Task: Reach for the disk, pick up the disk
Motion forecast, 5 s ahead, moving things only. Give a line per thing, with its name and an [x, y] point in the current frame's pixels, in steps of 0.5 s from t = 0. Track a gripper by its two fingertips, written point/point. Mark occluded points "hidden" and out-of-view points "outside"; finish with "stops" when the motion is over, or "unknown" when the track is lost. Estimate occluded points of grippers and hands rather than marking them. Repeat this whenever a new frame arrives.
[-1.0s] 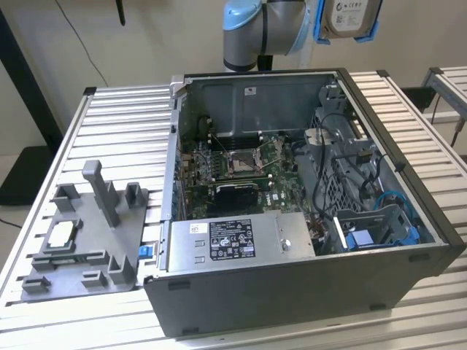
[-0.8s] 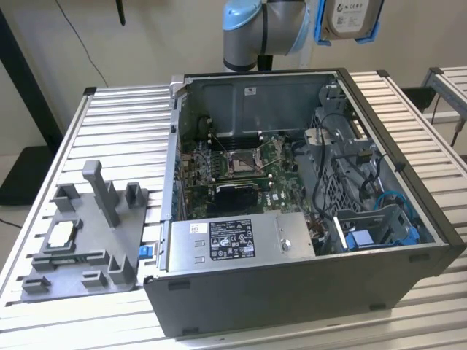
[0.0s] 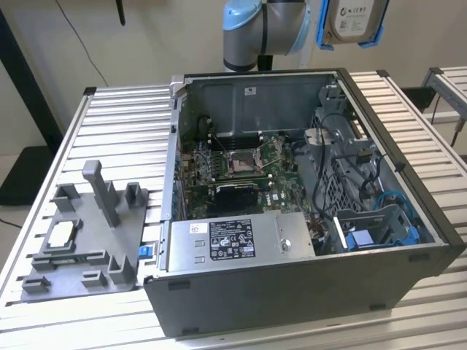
hard disk in blue caddy: [358, 1] [360, 2] [362, 4] [364, 5] [367, 7] [372, 11] [379, 16] [385, 22] [392, 29] [399, 36] [405, 43]
black Robotiq gripper: outside outside outside outside outside outside [372, 1]/[369, 0] [377, 7]/[374, 6] [384, 16]/[379, 13] [389, 24]/[385, 20] [395, 31]/[390, 27]

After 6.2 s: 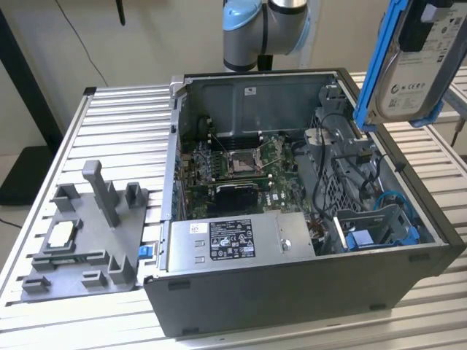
hard disk in blue caddy: [419, 60] [425, 68] [429, 76] [431, 83] [432, 89] [429, 97] [426, 106] [423, 115] [420, 127] [416, 136] [412, 144]
black Robotiq gripper: [409, 51]/[404, 46] [416, 60]/[410, 55] [423, 70]/[417, 64] [427, 79]/[420, 73] [428, 88]/[422, 82] [424, 99]/[418, 93] [420, 111]/[414, 104] [417, 122]/[412, 115] [414, 133]/[408, 126] [410, 142]/[404, 134] [406, 150]/[401, 142]

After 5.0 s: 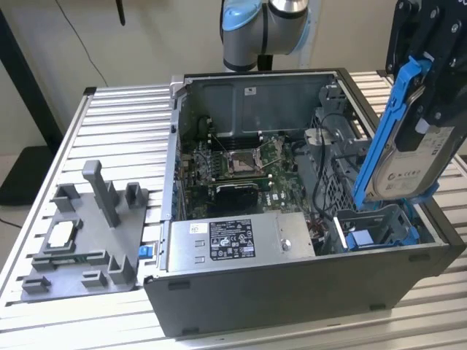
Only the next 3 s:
hard disk in blue caddy: [412, 144] [407, 153] [404, 160] [401, 165] [399, 168] [398, 170] [398, 172]
black Robotiq gripper: [406, 150]/[401, 142] [401, 158]/[396, 150] [398, 164]/[393, 156] [395, 170]/[390, 162] [394, 173]/[389, 165] [392, 175]/[387, 167] [392, 176]/[387, 168]

